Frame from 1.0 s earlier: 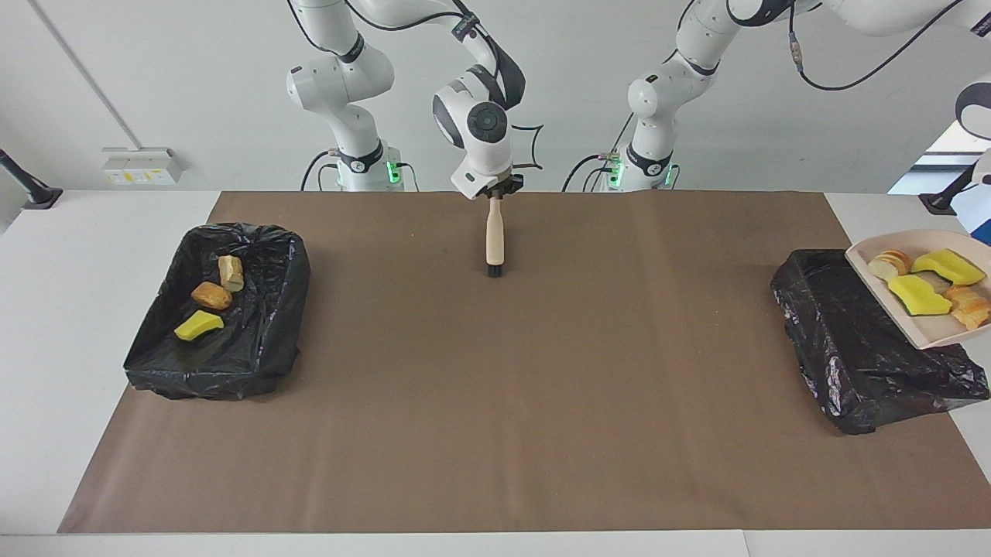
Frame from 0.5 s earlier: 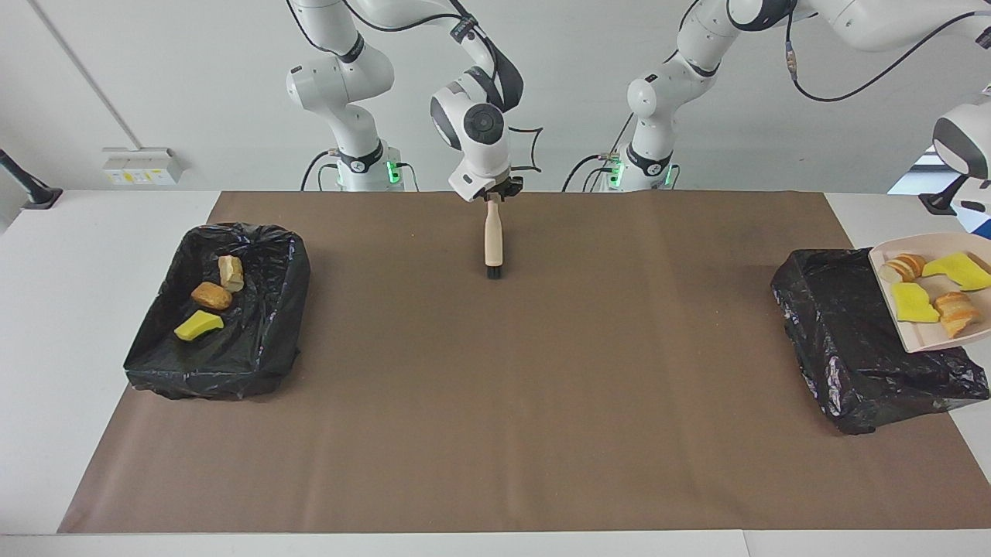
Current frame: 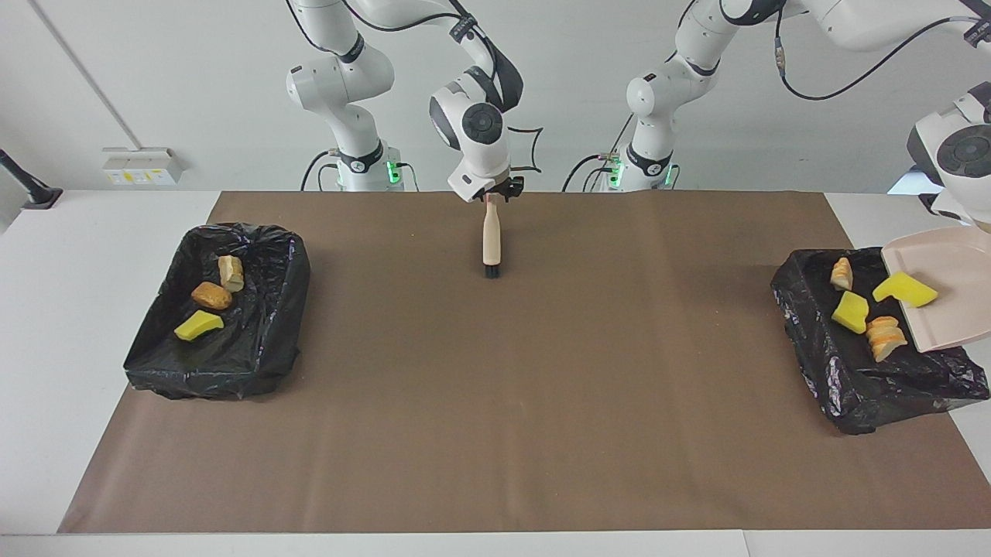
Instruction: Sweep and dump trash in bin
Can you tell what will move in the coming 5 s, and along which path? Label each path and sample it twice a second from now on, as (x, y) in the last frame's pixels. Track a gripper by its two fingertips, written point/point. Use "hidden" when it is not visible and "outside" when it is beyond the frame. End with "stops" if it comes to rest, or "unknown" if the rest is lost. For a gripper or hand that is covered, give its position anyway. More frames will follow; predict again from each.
pink dustpan: (952, 286) (948, 273) (827, 309) (677, 339) (576, 341) (516, 355) (505, 364) stops
yellow sponge piece: (906, 289) (909, 324) stops
robot's left gripper: outside outside (887, 278)/(898, 292) (714, 299)/(726, 310) (602, 289)/(616, 296) (530, 298)/(544, 302) (502, 312)/(517, 313) (499, 317)/(514, 318) (499, 312)/(524, 313) (545, 293)/(592, 290) (675, 253)/(731, 255)
robot's right gripper: (483, 199)/(506, 199) (455, 212)/(493, 215) (438, 205)/(480, 209) (350, 206)/(397, 208) (252, 207)/(303, 211) (211, 215)/(263, 220) (204, 214)/(255, 220) (205, 211)/(257, 217) (197, 192)/(252, 195) stops

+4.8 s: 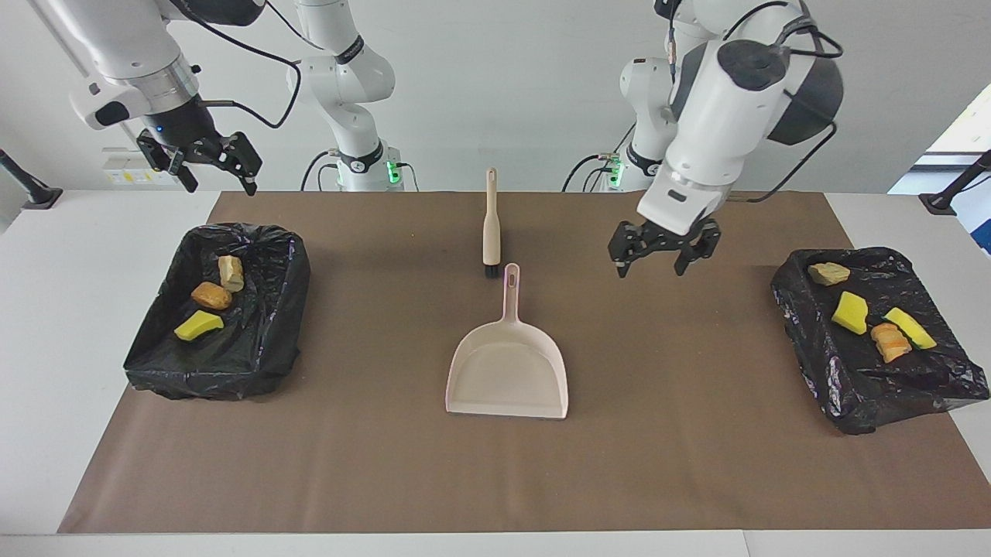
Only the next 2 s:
robot's left gripper: (626, 272)/(679, 271) (754, 196)/(814, 203) (775, 166)/(837, 172) stops

